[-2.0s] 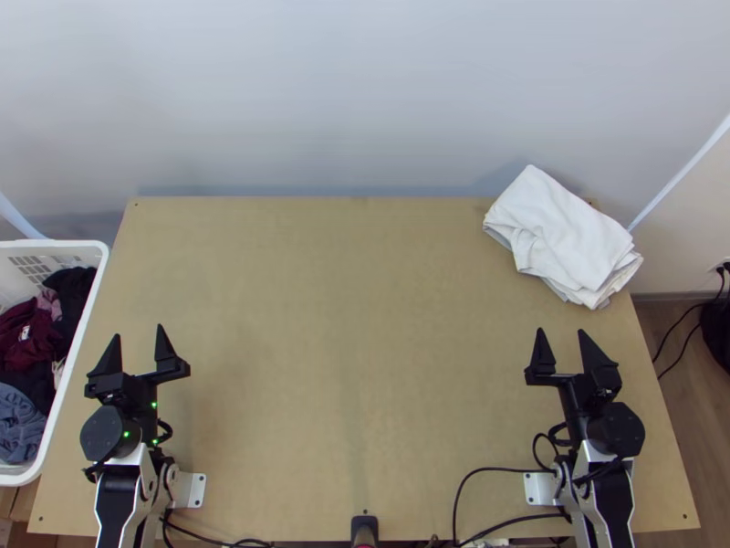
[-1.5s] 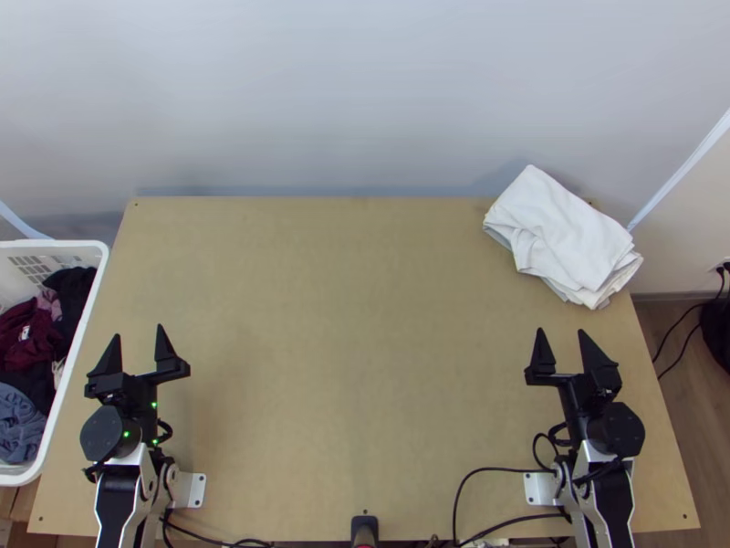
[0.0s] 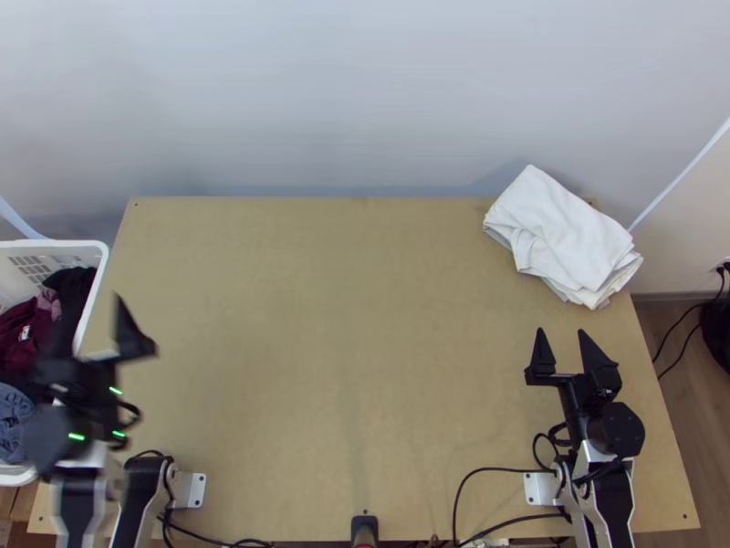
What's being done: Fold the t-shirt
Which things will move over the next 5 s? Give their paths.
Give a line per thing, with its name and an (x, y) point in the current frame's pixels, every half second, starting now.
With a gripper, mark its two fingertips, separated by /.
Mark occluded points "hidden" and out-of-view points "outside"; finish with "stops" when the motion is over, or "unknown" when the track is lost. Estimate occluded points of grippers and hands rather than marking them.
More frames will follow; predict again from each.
maroon t-shirt: (23, 337) (23, 337) (23, 337) (23, 337) (22, 337) (22, 338) (12, 336) (7, 332) (11, 337) (23, 354) (59, 306)
robot's left gripper: (98, 294)/(98, 294) (8, 240)/(8, 240) outside (7, 341)/(7, 341) (26, 351)/(26, 351) (21, 343)/(21, 343) outside outside outside outside outside/(6, 114)

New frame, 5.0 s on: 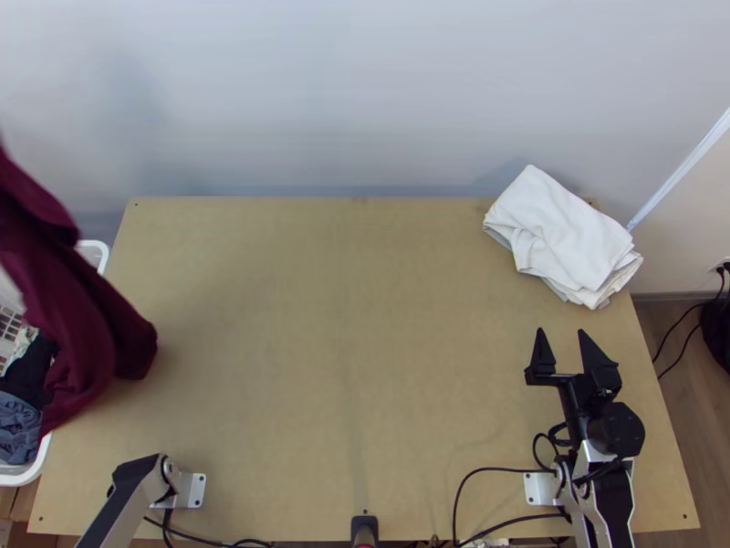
maroon t-shirt: (59, 306) (133, 325) (189, 339) (219, 345) (249, 352) stops
robot's left gripper: outside/(6, 114) (244, 220)/(244, 220) (350, 259)/(385, 280) (448, 266)/(490, 295) (492, 288)/(492, 288) (438, 233)/(438, 233) (328, 218)/(328, 218) (186, 243)/(186, 243) (149, 288)/(149, 288) (143, 296)/(143, 296) (150, 296)/(150, 296)
robot's right gripper: (561, 327)/(561, 327) (561, 327)/(561, 327) (561, 327)/(561, 327) (561, 327)/(561, 327) (561, 327)/(561, 327) (561, 327)/(561, 327) (561, 327)/(561, 327) (554, 328)/(554, 328) (546, 328)/(546, 328) (529, 306)/(529, 306) (466, 259)/(466, 259)

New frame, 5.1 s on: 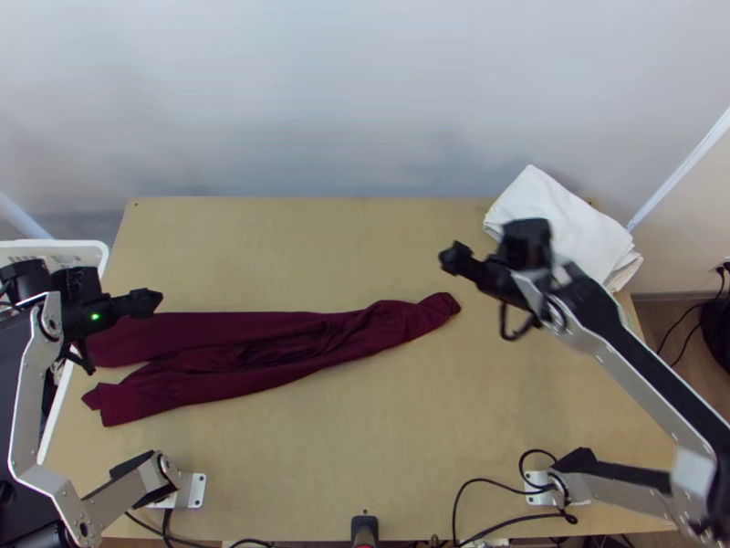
maroon t-shirt: (249, 352) (249, 352) (249, 352) (249, 352) (249, 352) (250, 352) (251, 352) (251, 352) (251, 352) (251, 333) (251, 303)
robot's left gripper: (147, 296)/(147, 296) (144, 296)/(144, 296) (141, 293)/(141, 293) (141, 293)/(141, 293) (205, 313)/(205, 313) (220, 320)/(220, 320) (132, 340)/(132, 340) (103, 368)/(103, 368) (120, 355)/(120, 355) (99, 310)/(99, 310) (61, 244)/(109, 248)
robot's right gripper: (452, 261)/(452, 261) (378, 302)/(378, 302) (375, 304)/(375, 304) (380, 307)/(380, 307) (381, 300)/(381, 300) (376, 292)/(376, 292) (379, 305)/(379, 305) (374, 305)/(374, 305) (371, 308)/(371, 308) (374, 301)/(374, 301) (390, 238)/(390, 238)

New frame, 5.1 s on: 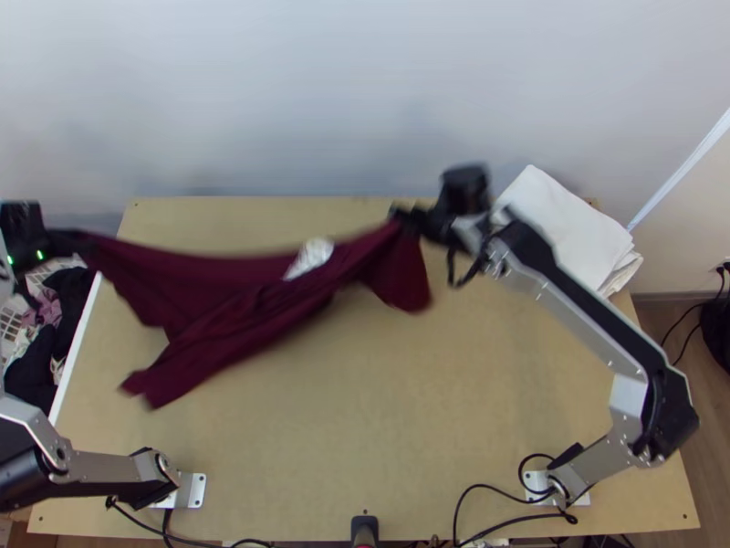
maroon t-shirt: (251, 297) (249, 202) (289, 249) (311, 288) (307, 310) (305, 319) (305, 319) (305, 319) (302, 302) (299, 281) (302, 216)
robot's left gripper: (51, 225)/(101, 227) (37, 171)/(91, 167) (122, 280)/(122, 280) (198, 384)/(228, 421) (228, 401)/(228, 401) (228, 328)/(228, 328) (219, 283)/(219, 283) (219, 281)/(219, 281) (234, 295)/(234, 295) (218, 271)/(218, 271) (116, 144)/(161, 133)
robot's right gripper: (404, 207)/(404, 207) (425, 123)/(425, 123) (439, 175)/(439, 175) (450, 184)/(450, 184) (448, 187)/(448, 187) (439, 193)/(439, 193) (439, 196)/(439, 196) (439, 196)/(439, 196) (439, 196)/(439, 196) (440, 194)/(440, 194) (466, 96)/(466, 96)

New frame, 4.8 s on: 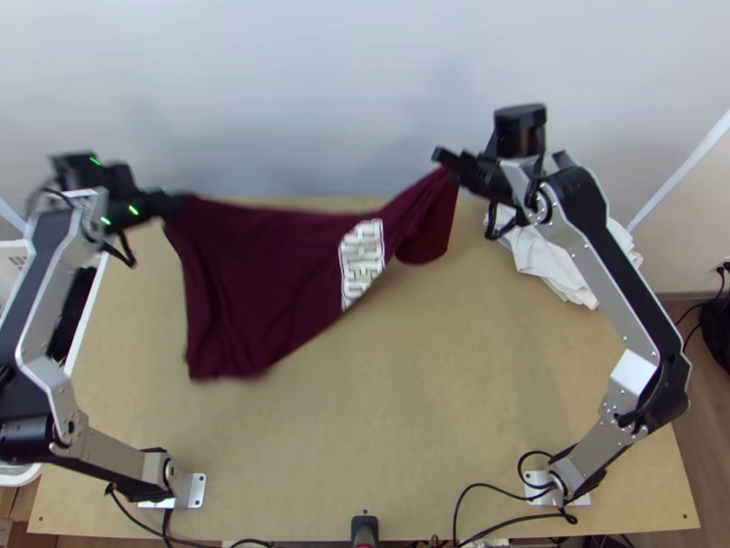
maroon t-shirt: (297, 268) (314, 176) (332, 236) (316, 280) (317, 292) (318, 303) stops
robot's left gripper: (175, 189)/(175, 189) (56, 110)/(109, 97) (157, 282)/(200, 279) (213, 371)/(250, 388) (244, 400)/(244, 400) (235, 369)/(235, 369) (227, 361)/(227, 361) (226, 368)/(226, 368) stops
robot's right gripper: (452, 155)/(452, 155) (519, 45)/(519, 45) (498, 140)/(498, 140) (488, 185)/(488, 185) (476, 230)/(476, 230) (478, 244)/(478, 244) stops

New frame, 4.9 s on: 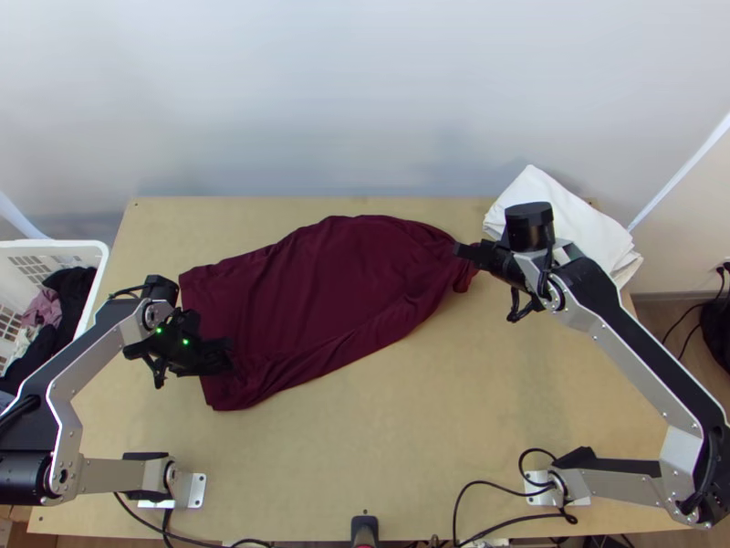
maroon t-shirt: (318, 303) (318, 303) (318, 303) (318, 303) (313, 288) (309, 202) (340, 125) (314, 128) (324, 123) (346, 110) (359, 103)
robot's left gripper: (228, 369)/(228, 369) (229, 368)/(229, 368) (234, 368)/(234, 368) (239, 360)/(239, 360) (197, 275)/(197, 275) (76, 144)/(124, 127) outside outside outside outside outside
robot's right gripper: (478, 245)/(478, 245) (477, 242)/(477, 242) (477, 243)/(477, 243) (480, 242)/(480, 242) (493, 209)/(493, 209) (545, 92)/(545, 92) outside outside outside outside outside

